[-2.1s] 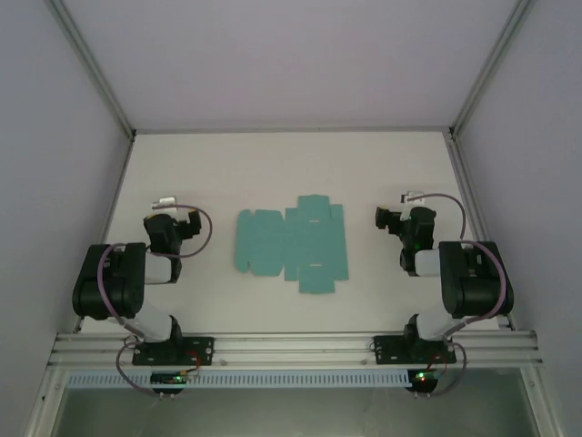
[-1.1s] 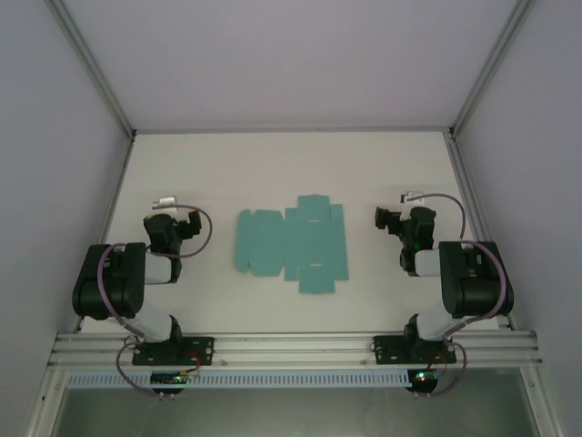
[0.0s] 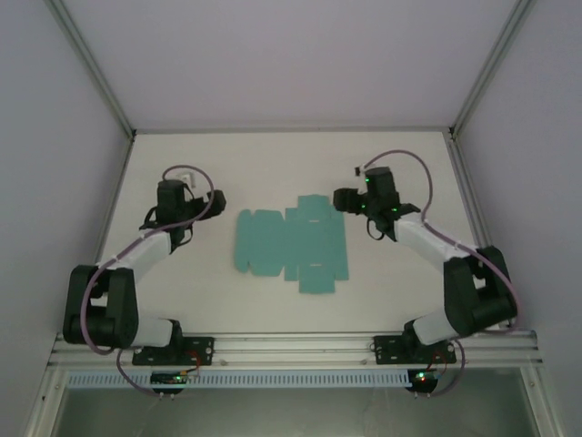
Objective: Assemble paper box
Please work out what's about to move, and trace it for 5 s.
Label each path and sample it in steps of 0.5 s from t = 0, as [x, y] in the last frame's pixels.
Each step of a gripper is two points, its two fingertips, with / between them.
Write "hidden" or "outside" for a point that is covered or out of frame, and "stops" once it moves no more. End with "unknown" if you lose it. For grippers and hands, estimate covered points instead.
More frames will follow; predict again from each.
teal paper box: [294, 244] [294, 243] [292, 239] [293, 217] [293, 194] [288, 205] [283, 228] [286, 241] stops
robot's left gripper: [191, 200]/[219, 192] [225, 226]/[248, 219] [248, 227]/[257, 222] [255, 207]/[256, 207] [251, 178]/[251, 178] [242, 183]/[248, 180] [209, 209]/[234, 199] [241, 179]/[263, 171] [258, 194]/[275, 187] [278, 193]/[285, 189] [281, 192]/[284, 190]
robot's right gripper: [338, 193]/[358, 193] [317, 221]/[328, 223] [317, 219]/[327, 222] [325, 201]/[345, 206] [340, 203]/[349, 204] [340, 206]/[340, 206] [324, 217]/[324, 217] [307, 202]/[307, 202] [309, 201]/[309, 201] [313, 202]/[313, 202] [315, 204]/[315, 204]

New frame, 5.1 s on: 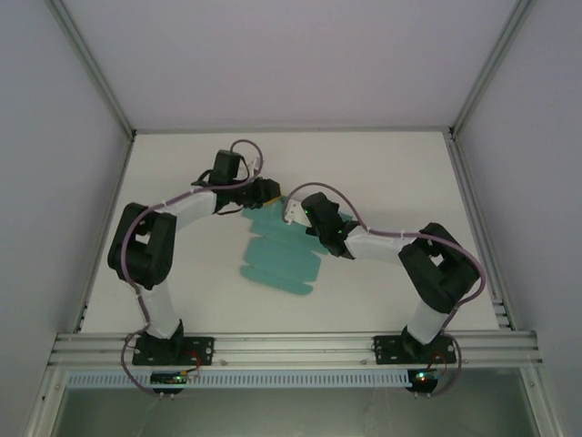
robot's left gripper: [280, 194]/[285, 190] [225, 203]/[250, 195] [220, 217]/[245, 213] [244, 211]/[260, 211] [265, 215]/[275, 217] [271, 220]/[282, 224] [242, 205]/[267, 213] [243, 194]/[262, 197] [250, 199]/[265, 201] [225, 202]/[253, 203] [242, 215]/[267, 220]
robot's right gripper: [315, 204]/[315, 204] [321, 196]/[321, 196] [324, 201]/[324, 201] [327, 201]/[327, 201] [325, 202]/[325, 202] [329, 204]/[329, 204] [330, 208]/[330, 208] [324, 208]/[324, 208] [324, 213]/[324, 213] [326, 209]/[326, 209] [325, 208]/[325, 208]

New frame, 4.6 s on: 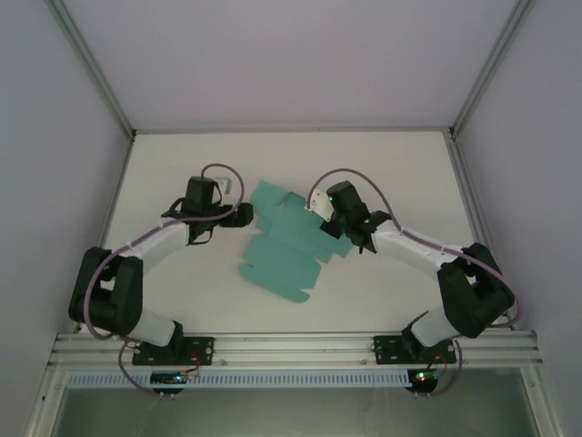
teal paper box: [291, 240] [292, 239] [293, 239] [297, 232] [296, 224] [295, 224] [298, 223] [300, 222] stops
robot's left gripper: [221, 207]/[249, 207] [247, 216]/[272, 222] [252, 212]/[280, 221] [223, 197]/[253, 200] [189, 178]/[218, 169] [222, 185]/[245, 183] [246, 198]/[261, 200] [238, 194]/[258, 194] [226, 203]/[245, 200] [257, 207]/[272, 210] [266, 212]/[279, 217]
robot's right gripper: [327, 209]/[327, 209] [324, 207]/[324, 207] [322, 206]/[322, 206] [316, 194]/[316, 194] [302, 186]/[302, 186] [309, 194]/[309, 194] [311, 195]/[311, 195] stops

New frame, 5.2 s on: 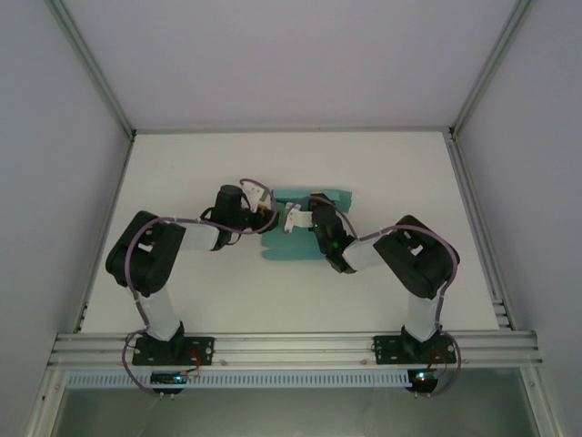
teal paper box: [303, 223] [301, 221] [299, 220] [296, 219] [287, 215] [283, 212] [281, 211] [280, 211] [280, 213] stops
robot's left gripper: [268, 205]/[280, 210] [274, 193]/[278, 195] [273, 193]/[278, 195] [273, 196]/[274, 196] [264, 193]/[265, 193] [267, 193]/[268, 193] [264, 185]/[265, 185] [263, 190]/[265, 190] [255, 195]/[257, 195] [256, 198]/[258, 198] [260, 197]/[262, 197]
robot's right gripper: [314, 193]/[314, 193] [313, 194]/[313, 194] [313, 194]/[313, 194] [312, 200]/[315, 190] [328, 194]/[351, 177] [318, 200]/[319, 200] [315, 198]/[315, 198] [314, 201]/[314, 201] [311, 203]/[337, 187] [321, 186]/[350, 176] [304, 194]/[331, 182]

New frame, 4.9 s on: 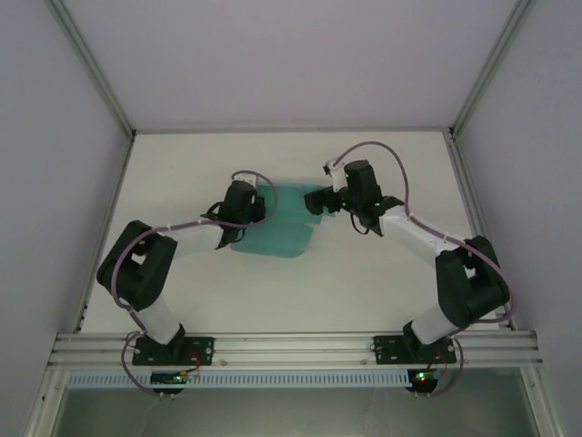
teal paper box: [280, 217] [282, 215] [284, 214] [284, 216] [283, 217] [282, 216] [282, 216] [282, 217] [283, 218] [289, 214] [297, 207]
robot's left gripper: [258, 197]/[260, 197] [260, 197]/[262, 197] [260, 193]/[262, 193] [262, 194]/[264, 194] [266, 197]/[268, 197] [264, 196]/[266, 196] [264, 196]/[266, 196] [264, 196]/[266, 196] [264, 198]/[266, 198] [264, 197]/[266, 197] [270, 192]/[272, 192]
robot's right gripper: [308, 194]/[335, 183] [305, 191]/[335, 179] [327, 224]/[356, 214] [323, 218]/[351, 208] [315, 213]/[343, 199] [311, 203]/[340, 189] [344, 199]/[377, 190] [337, 208]/[353, 201] [311, 217]/[321, 210] [309, 202]/[314, 201] [321, 187]/[322, 187]

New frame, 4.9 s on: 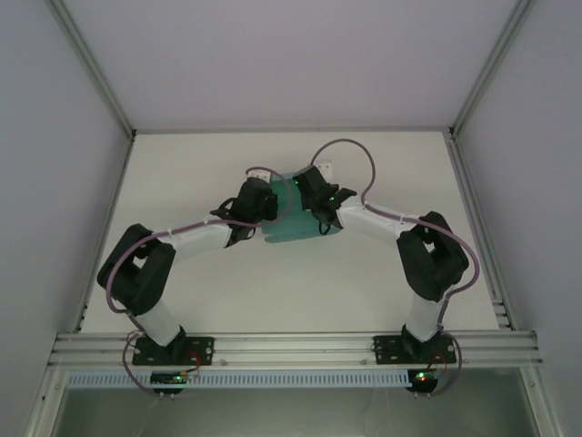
teal paper box: [296, 207] [299, 209] [301, 207] [297, 206] [290, 207] [279, 221] [281, 253] [287, 253] stops
robot's left gripper: [269, 193]/[271, 193] [273, 195]/[275, 195] [274, 190]/[276, 190] [275, 195]/[277, 195] [272, 187]/[274, 187] [277, 189]/[279, 190] [282, 227]/[282, 229] [289, 227]/[289, 229] [289, 210]/[291, 235] [291, 203]/[297, 233] [209, 160]/[243, 165]
robot's right gripper: [320, 188]/[321, 188] [321, 191]/[325, 191] [328, 189]/[329, 189] [326, 192]/[331, 192] [300, 196]/[330, 189] [312, 202]/[338, 189] [363, 211]/[391, 218] [375, 219]/[402, 230] [373, 219]/[400, 229] [370, 218]/[397, 225] [305, 234]/[321, 213]

